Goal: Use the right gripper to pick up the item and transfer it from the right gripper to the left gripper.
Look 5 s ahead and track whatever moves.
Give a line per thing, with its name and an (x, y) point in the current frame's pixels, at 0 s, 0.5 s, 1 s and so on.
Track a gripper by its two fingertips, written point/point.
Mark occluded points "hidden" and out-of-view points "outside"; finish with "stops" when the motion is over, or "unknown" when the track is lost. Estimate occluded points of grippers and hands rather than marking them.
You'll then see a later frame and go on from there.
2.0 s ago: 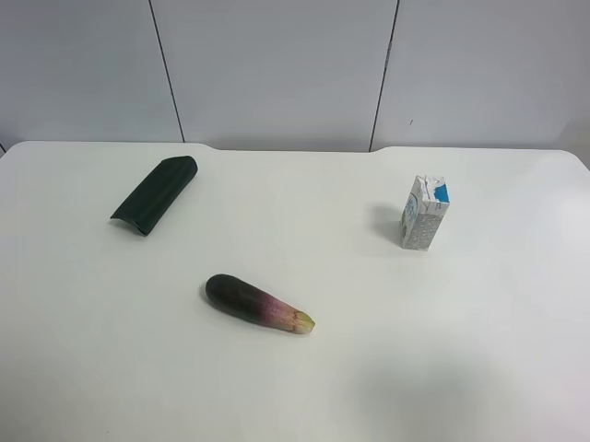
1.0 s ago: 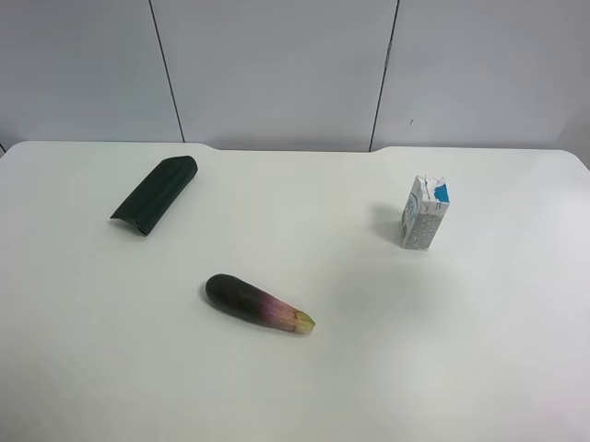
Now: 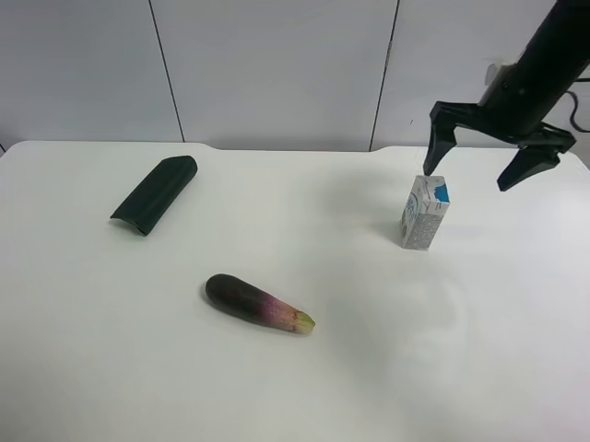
white and blue milk carton: (424, 213) (424, 213) (424, 213) (421, 213) (441, 172) (399, 154) (314, 183) (263, 190) (243, 200) (231, 218) (226, 230)
right gripper: (427, 174)/(501, 190) (399, 186)/(467, 201) (401, 198)/(457, 212) (416, 203)/(450, 204) (439, 162)/(478, 158) (403, 146)/(442, 137) (320, 177)/(354, 158) (278, 187)/(306, 162) (265, 196)/(288, 165) (253, 215)/(272, 175) (244, 231)/(259, 185)
left gripper: outside outside outside outside outside outside outside outside (16, 420)/(1, 309) (89, 369)/(78, 257) (181, 300)/(160, 204)

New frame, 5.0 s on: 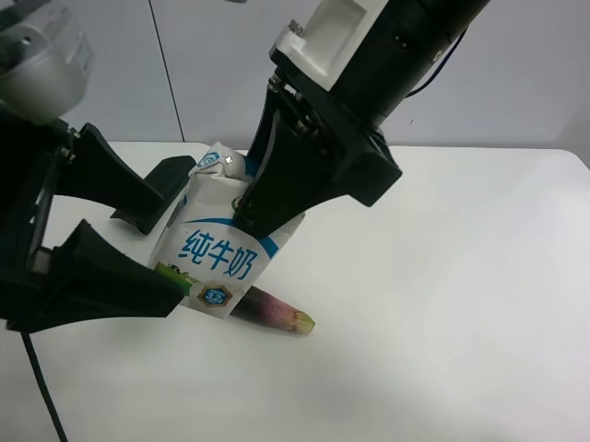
white and blue milk carton: (226, 230) (217, 225) (193, 206) (185, 210) (181, 210) (181, 210) (180, 213) (179, 215) (179, 215) (179, 215) (181, 209)
right gripper: (244, 231)/(259, 185) (237, 227)/(251, 180) (214, 210)/(230, 165) (206, 208)/(223, 162) (180, 221)/(210, 136) (255, 209)/(273, 109) (466, 316)/(477, 191) outside outside outside outside
left gripper: (181, 300)/(160, 204) (195, 307)/(168, 200) (199, 299)/(171, 200) (201, 262)/(176, 198) (201, 253)/(176, 198) (201, 253)/(176, 198) (200, 257)/(175, 202) (198, 259)/(174, 204) (198, 260)/(174, 204) (198, 260)/(174, 204) (201, 253)/(177, 199)

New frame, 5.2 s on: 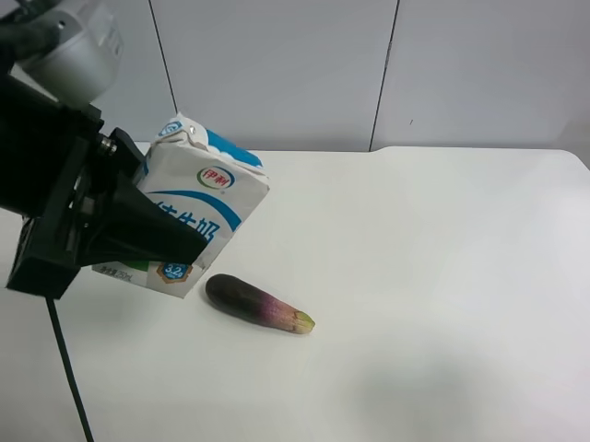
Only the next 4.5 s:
white and blue milk carton: (183, 206) (180, 217) (150, 245) (122, 270) (119, 280) stops
left gripper: (203, 250)/(178, 196) (196, 241)/(180, 209) (164, 268)/(148, 240) (136, 286)/(118, 258) (143, 294)/(100, 241) (83, 210)/(62, 166) outside outside outside outside

